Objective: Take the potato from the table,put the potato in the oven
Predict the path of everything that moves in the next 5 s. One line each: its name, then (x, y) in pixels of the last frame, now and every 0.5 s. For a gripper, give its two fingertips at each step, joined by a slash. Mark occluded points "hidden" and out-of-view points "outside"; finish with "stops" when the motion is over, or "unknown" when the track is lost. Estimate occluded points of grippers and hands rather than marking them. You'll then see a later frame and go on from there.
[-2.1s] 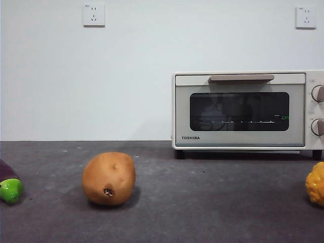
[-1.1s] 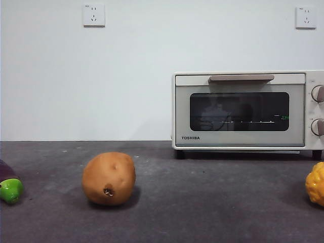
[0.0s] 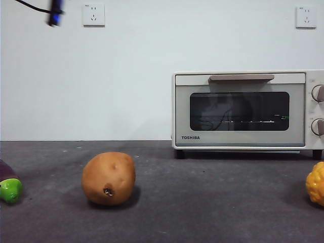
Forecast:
oven door with glass window: (240, 110) (240, 110) (240, 110) (240, 110) (240, 110) (240, 110) (240, 110) (241, 110) (244, 112) (247, 115) (249, 129)
black two-finger gripper: outside (169, 15)/(170, 13) (196, 35)/(197, 33) (218, 58)/(219, 55) (222, 66)/(224, 64) (226, 73)/(228, 70) (227, 75)/(229, 73) (234, 76)/(236, 74) (247, 83)/(250, 80) (249, 93)/(252, 90) (246, 117)/(249, 114)

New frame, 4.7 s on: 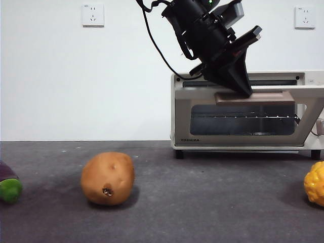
brown potato: (108, 179) (108, 179) (108, 179) (108, 179) (108, 179) (108, 179) (108, 179) (108, 179) (108, 179) (106, 179) (114, 151)
oven door with glass window: (248, 116) (249, 137) (250, 149) stops
black two-finger gripper: (249, 97)/(252, 94) (244, 130)/(248, 127) (239, 103)/(242, 101) (234, 23)/(237, 21) outside outside outside (85, 67)/(141, 96) (80, 117)/(145, 137) (76, 167)/(138, 176) (86, 160)/(140, 163)

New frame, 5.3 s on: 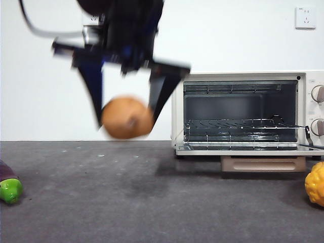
brown potato: (127, 117) (170, 53) (258, 27) (260, 58) (242, 88) (244, 97) (242, 108) (243, 112) stops
black two-finger gripper: (99, 128)/(151, 129) (149, 65)/(188, 54) (233, 37)/(275, 30) (238, 67)/(276, 62) (225, 95)/(257, 93) (228, 102)/(259, 101) (226, 109)/(261, 108) (226, 104)/(271, 103) (236, 46)/(283, 42) (136, 68)/(141, 65) (158, 137)/(161, 134)

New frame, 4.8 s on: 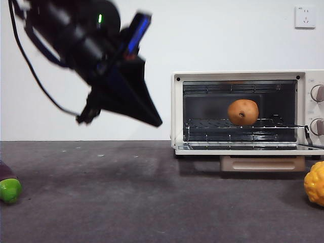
brown potato: (243, 112) (243, 112) (243, 112) (243, 112) (243, 111) (240, 105) (235, 110) stops
oven door with glass window: (250, 149) (250, 149) (250, 149) (250, 149) (251, 146) (248, 121) (240, 110) stops
black two-finger gripper: (157, 127)/(161, 123) (158, 149)/(160, 147) (160, 161)/(162, 159) (175, 168)/(177, 166) (180, 156)/(182, 154) (191, 122)/(193, 121) (197, 79)/(198, 77) (203, 55)/(204, 53) outside outside outside

